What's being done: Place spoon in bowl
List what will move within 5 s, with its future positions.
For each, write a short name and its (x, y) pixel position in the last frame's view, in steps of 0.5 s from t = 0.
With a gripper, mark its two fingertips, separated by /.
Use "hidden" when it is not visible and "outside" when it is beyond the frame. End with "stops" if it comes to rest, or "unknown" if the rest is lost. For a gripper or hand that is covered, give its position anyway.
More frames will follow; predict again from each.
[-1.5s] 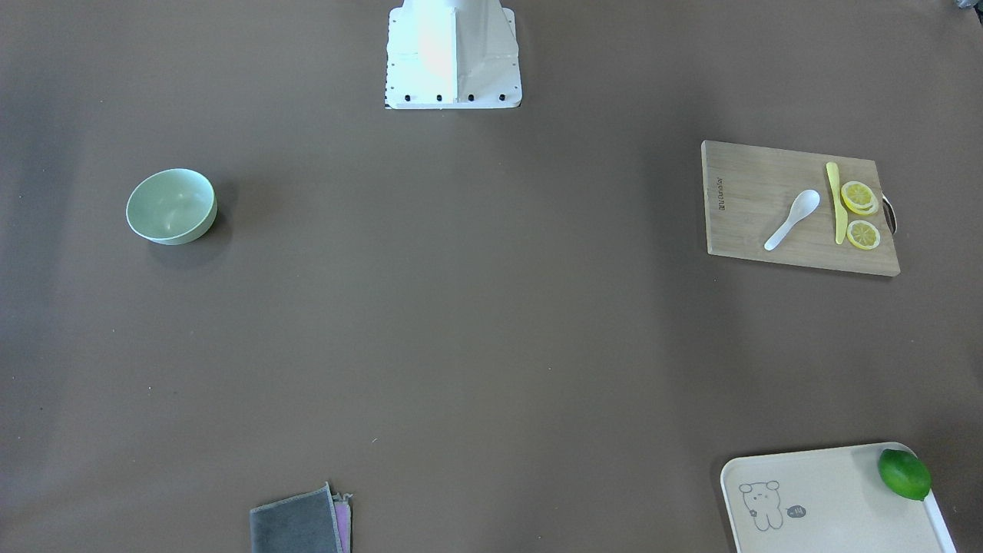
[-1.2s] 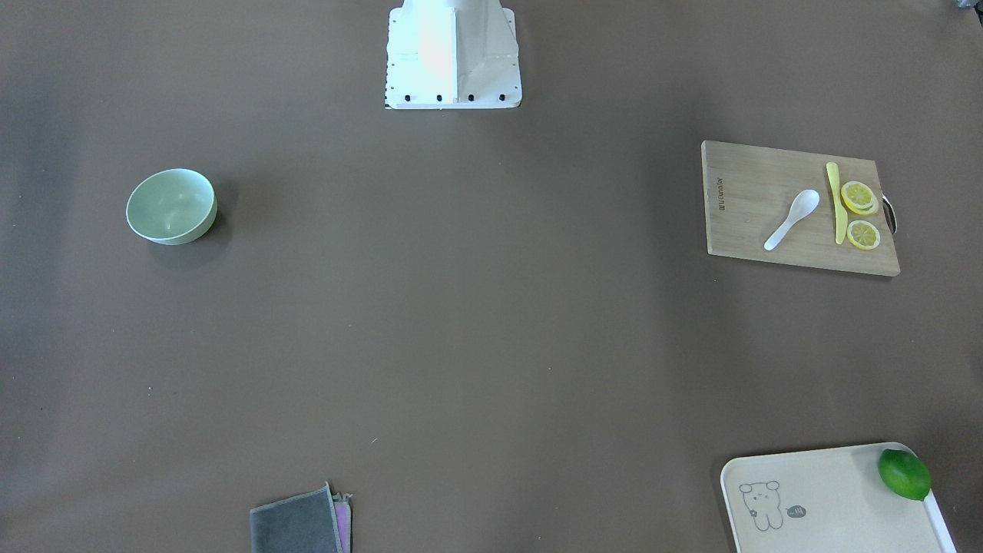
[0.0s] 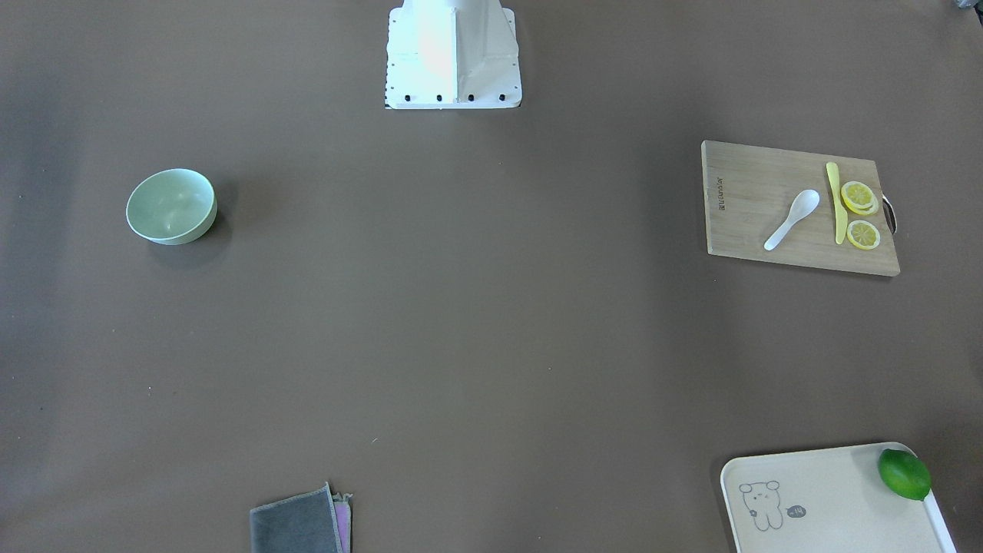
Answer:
pale green bowl: (170, 207) (170, 207) (170, 207) (170, 207) (170, 207) (170, 207) (170, 207) (171, 207) (175, 207) (179, 206) (226, 210)
robot's left gripper: outside outside outside outside outside outside/(964, 275) outside/(949, 273) stops
robot's right gripper: outside outside outside outside outside (28, 224)/outside (113, 221)/(60, 237) (159, 211)/(110, 221) (163, 202)/(114, 209) (165, 205)/(139, 210) (168, 202)/(166, 202)

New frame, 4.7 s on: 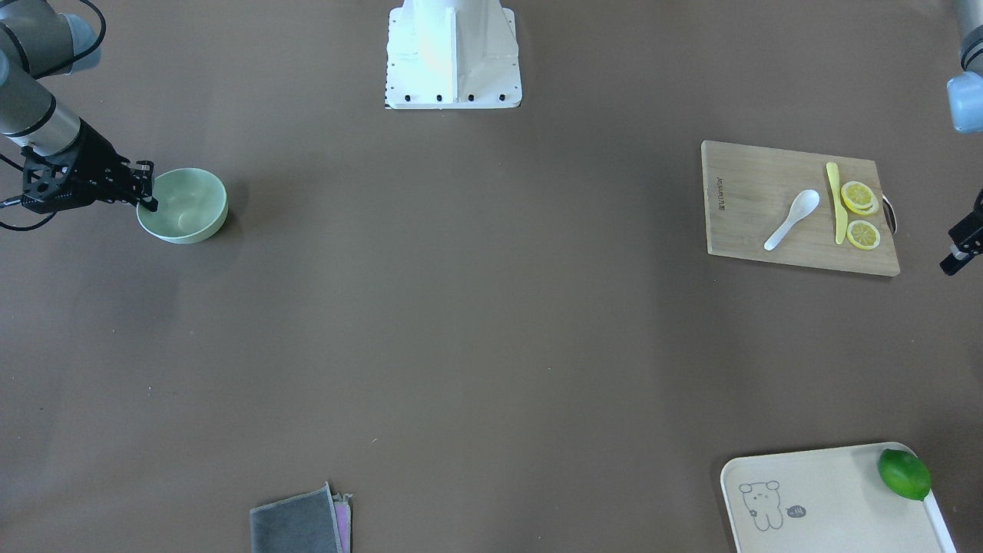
pale green bowl: (181, 206) (261, 214) (341, 221) (409, 231) (439, 246) (469, 261) (477, 271) stops
robot's left gripper: outside/(948, 272) outside/(947, 272) outside/(948, 274) outside/(924, 273) (958, 288)/(898, 272) (914, 285)/(857, 266) (885, 274)/(830, 253) (845, 255)/(794, 231) (821, 240)/(772, 215) (814, 237)/(767, 211) (798, 243)/(757, 218)
robot's right gripper: (160, 208)/(149, 210) (195, 199)/(193, 199) (297, 216)/(295, 216) (383, 244)/(381, 244) (429, 268)/(426, 268) (440, 271)/(437, 271) (448, 274)/(432, 275) (454, 256)/(397, 264) (361, 244)/(303, 255) (301, 244)/(243, 255) (278, 249)/(219, 261)

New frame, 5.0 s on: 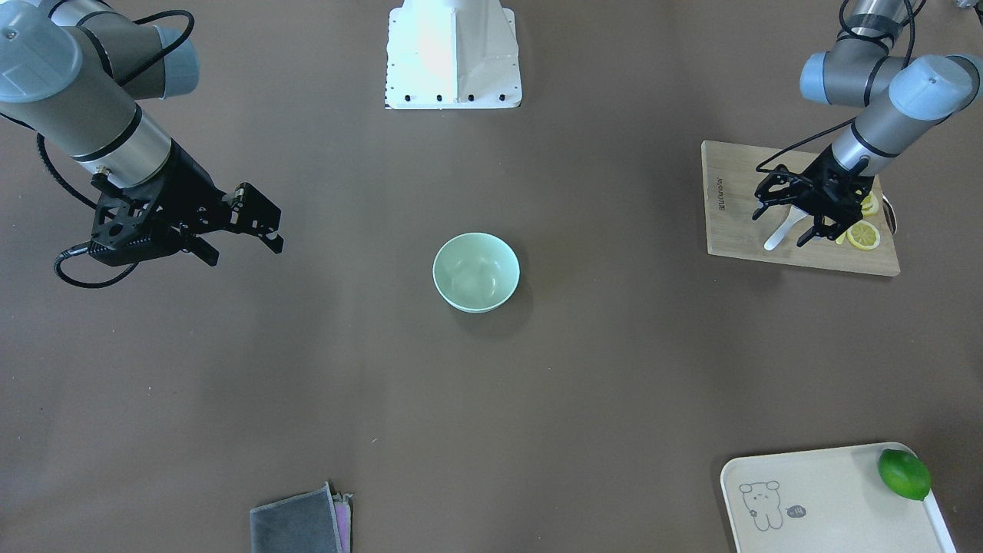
white spoon: (794, 217) (785, 214) (776, 210) (722, 216) (623, 231) (551, 252) (501, 277) (468, 293) stops
robot's left gripper: (798, 243)/(757, 218) (781, 240)/(763, 229) (767, 230)/(763, 227) (724, 227)/(719, 224) (615, 240)/(610, 237) (522, 266)/(517, 263) (466, 301)/(460, 298) (458, 309)/(452, 306) (463, 303)/(451, 298) (545, 309)/(488, 287) (772, 322)/(706, 294)
robot's right gripper: (278, 249)/(219, 261) (275, 250)/(215, 262) (274, 250)/(215, 262) (263, 251)/(203, 263) (214, 260)/(153, 269) (156, 274)/(91, 281) (104, 266)/(37, 271) (82, 262)/(17, 264) (80, 258)/(16, 260) (52, 237)/outside (1, 217)/outside

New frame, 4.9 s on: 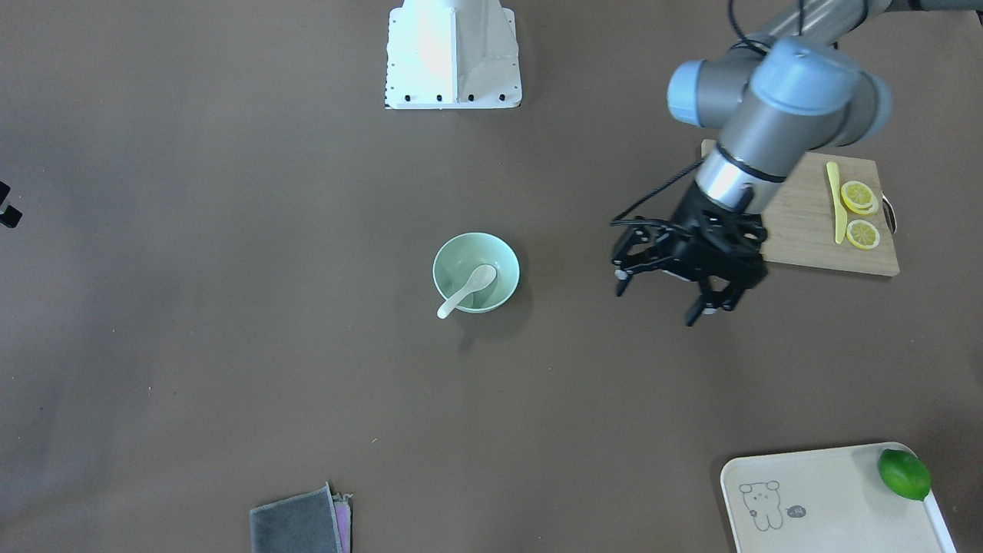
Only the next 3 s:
robot's left gripper: (685, 321)/(622, 295) (940, 297)/(870, 275) outside outside outside stops
robot's right gripper: (16, 221)/outside outside outside outside stops

